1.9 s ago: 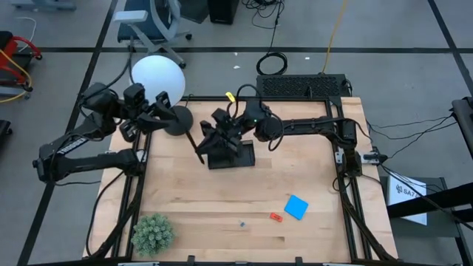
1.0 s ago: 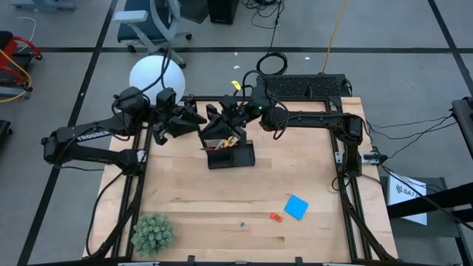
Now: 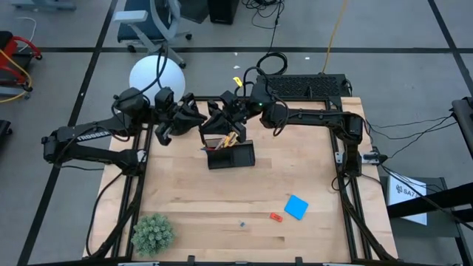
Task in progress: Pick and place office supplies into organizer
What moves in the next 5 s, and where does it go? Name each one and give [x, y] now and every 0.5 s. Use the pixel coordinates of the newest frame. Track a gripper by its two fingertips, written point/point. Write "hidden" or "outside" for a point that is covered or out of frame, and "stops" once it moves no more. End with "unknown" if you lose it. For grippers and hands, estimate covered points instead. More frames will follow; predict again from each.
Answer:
black pen: [200, 128] [198, 128] [197, 128] [201, 131] [203, 133] [204, 132] [212, 132] [215, 136] [217, 141] stops
robot's left gripper: [205, 120]/[205, 121] [204, 122]/[204, 123] [199, 121]/[199, 122] [203, 123]/[203, 123] [208, 127]/[208, 127] [208, 125]/[208, 126] [217, 127]/[217, 127] [221, 133]/[221, 134] [222, 137]/[222, 138] [221, 138]/[221, 140] [222, 144]/[222, 147]
robot's right gripper: [201, 131]/[200, 130] [202, 133]/[199, 130] [217, 111]/[211, 106] [229, 104]/[223, 98] [232, 103]/[226, 97] [227, 107]/[222, 101] stops

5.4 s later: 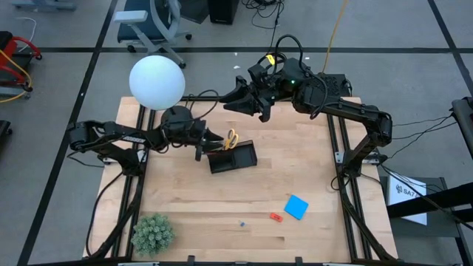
robot's left gripper: [223, 141]/[223, 146] [231, 141]/[230, 146] [237, 150]/[234, 156] [225, 152]/[222, 160] [216, 152]/[214, 161] [213, 160]/[213, 169] [218, 171]/[218, 180] [219, 171]/[219, 180] [219, 178]/[218, 187] [218, 183]/[216, 193] [217, 183]/[215, 193]
robot's right gripper: [224, 106]/[220, 100] [227, 105]/[222, 100] [244, 103]/[238, 96] [247, 121]/[244, 112] [255, 150]/[251, 141] [267, 178]/[265, 168] [282, 190]/[282, 181] [273, 205]/[275, 196] [266, 217]/[269, 209] [275, 223]/[278, 216] [277, 223]/[280, 216]

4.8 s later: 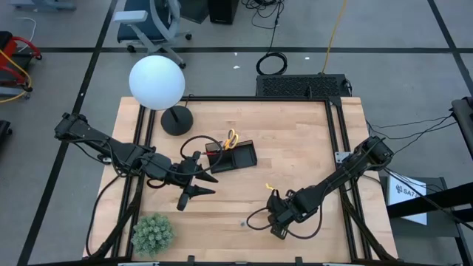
robot's right gripper: [277, 222]/[280, 215] [275, 218]/[279, 212] [274, 219]/[277, 213] [276, 221]/[279, 215] [282, 219]/[285, 213] [292, 219]/[295, 214] [286, 221]/[289, 216] [281, 222]/[284, 217] [280, 221]/[284, 214] [278, 215]/[282, 207] [277, 215]/[281, 208]

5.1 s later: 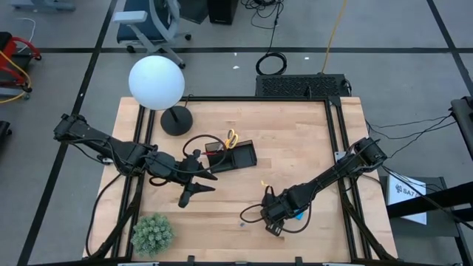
robot's right gripper: [276, 215]/[280, 208] [280, 212]/[281, 210] [279, 210]/[280, 209] [275, 208]/[275, 208] [273, 214]/[275, 208] [275, 222]/[277, 215] [284, 219]/[285, 212] [288, 213]/[289, 206] [291, 207]/[291, 200] [286, 210]/[285, 204] [282, 211]/[281, 205]

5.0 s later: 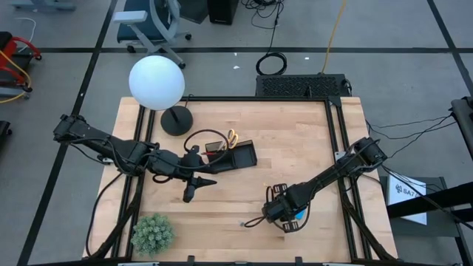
small red eraser: hidden hidden hidden hidden hidden hidden [259, 198] [248, 187] [239, 175] [234, 165] [229, 163]
robot's left gripper: [218, 174]/[217, 182] [218, 174]/[217, 182] [218, 173]/[217, 182] [218, 172]/[218, 181] [218, 172]/[218, 181] [218, 171]/[218, 180] [210, 155]/[210, 164] [201, 143]/[201, 152] stops
robot's right gripper: [282, 211]/[281, 205] [280, 211]/[278, 205] [277, 214]/[275, 208] [277, 214]/[276, 211] [273, 212]/[273, 210] [270, 207]/[270, 205] [261, 199]/[261, 196] [249, 189]/[249, 186] [239, 176]/[239, 174] [236, 165]/[236, 163] [229, 164]/[230, 162]

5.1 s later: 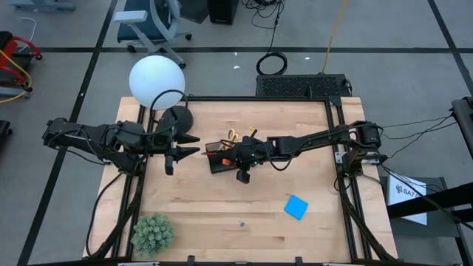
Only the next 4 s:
robot's left gripper: [200, 140]/[200, 148] [200, 140]/[200, 148] [200, 139]/[201, 148] [200, 138]/[201, 146] [200, 138]/[201, 146] [201, 149]/[199, 158] [210, 177]/[207, 186] [224, 185]/[221, 195] [233, 201]/[228, 210]
robot's right gripper: [229, 164]/[230, 162] [226, 158]/[226, 156] [226, 158]/[226, 156] [224, 157]/[226, 151] [222, 163]/[224, 157] [224, 176]/[224, 170] [244, 165]/[246, 159] [266, 152]/[270, 148] [283, 149]/[287, 145]

